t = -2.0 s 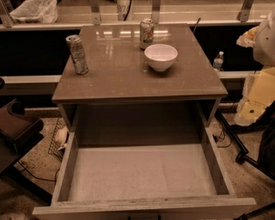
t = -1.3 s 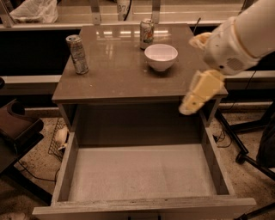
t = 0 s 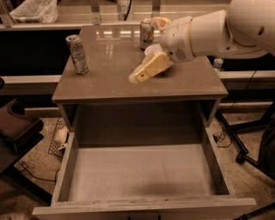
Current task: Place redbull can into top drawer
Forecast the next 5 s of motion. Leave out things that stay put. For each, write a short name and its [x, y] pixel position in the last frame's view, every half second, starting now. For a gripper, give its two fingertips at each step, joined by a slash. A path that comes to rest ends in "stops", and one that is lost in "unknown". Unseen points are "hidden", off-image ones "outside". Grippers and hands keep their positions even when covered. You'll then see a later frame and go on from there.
slim silver Red Bull can: [77, 55] [77, 55] [77, 55] [77, 55] [77, 55] [77, 55] [77, 55] [77, 54] [76, 54] [77, 53] [92, 48]
robot gripper: [132, 80]/[152, 21] [103, 53]/[134, 20] [92, 50]/[124, 22] [85, 54]/[113, 25] [79, 57]/[104, 27] [73, 58]/[96, 30] [69, 55]/[86, 35] [67, 52]/[78, 39] [67, 50]/[76, 40] [67, 49]/[76, 38] [82, 43]/[91, 32]

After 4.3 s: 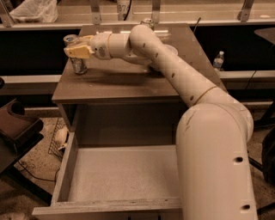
slim silver Red Bull can: [75, 55] [85, 49] [106, 45] [132, 71] [148, 96] [156, 113] [154, 114] [146, 125] [138, 136] [132, 143] [133, 141]
robot gripper: [66, 51]/[75, 40] [75, 45]/[85, 34] [95, 39]/[104, 28] [120, 66]/[131, 53] [138, 94]/[148, 79] [146, 113]/[155, 97] [145, 114]/[154, 98] [137, 125]/[146, 110] [130, 136]/[138, 122] [125, 143]/[133, 130] [125, 140]/[133, 128]

